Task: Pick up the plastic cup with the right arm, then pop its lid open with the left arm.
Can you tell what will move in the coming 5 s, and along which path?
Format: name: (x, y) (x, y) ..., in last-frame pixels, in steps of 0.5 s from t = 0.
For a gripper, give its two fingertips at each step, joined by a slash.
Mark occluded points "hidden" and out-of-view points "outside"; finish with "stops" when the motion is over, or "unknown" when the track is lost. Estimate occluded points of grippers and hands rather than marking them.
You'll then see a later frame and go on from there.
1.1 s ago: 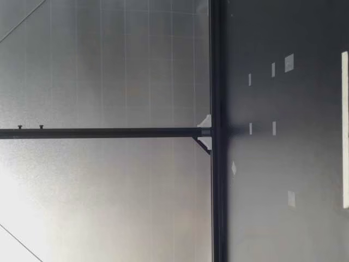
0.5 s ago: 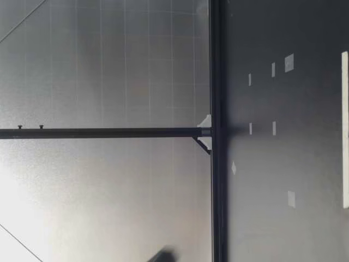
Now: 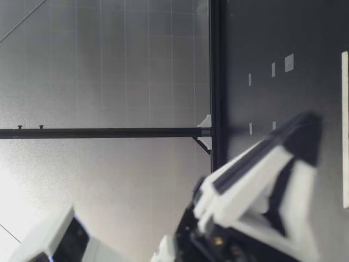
clear plastic cup: hidden hidden hidden hidden hidden hidden hidden (262, 26) (232, 50) (259, 67) (281, 49)
clear plastic lid: hidden hidden hidden hidden hidden hidden hidden (241, 30) (211, 57) (236, 73) (283, 82)
left gripper: (315, 116)/(307, 114) (343, 110)/(342, 108) (348, 114)/(348, 110) (348, 106)/(348, 104) (348, 111)/(348, 109) (334, 111)/(336, 112) (318, 111)/(324, 114) (248, 107)/(284, 113) (156, 103)/(241, 102) (155, 104)/(236, 103) (143, 111)/(200, 107)
right gripper: outside outside outside outside outside outside outside (289, 17)/(266, 17) (258, 52)/(238, 46) (287, 74)/(260, 65) (313, 51)/(286, 54)

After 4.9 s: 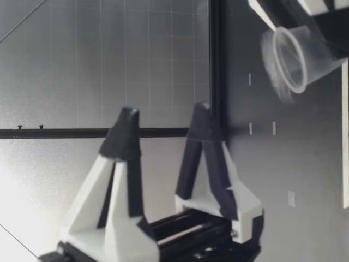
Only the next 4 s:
clear plastic cup: (308, 56) (174, 25) (168, 18) (171, 21) (174, 24) (176, 26) stops
clear plastic lid: (277, 66) (307, 147) stops
left gripper: (131, 109)/(203, 103) (190, 122)/(190, 121) (178, 126)/(164, 118) stops
right gripper: (340, 57)/(309, 54) (205, 24)/(195, 55) (194, 25)/(184, 48) (197, 27)/(187, 50) (200, 30)/(190, 52) (203, 32)/(193, 53) stops

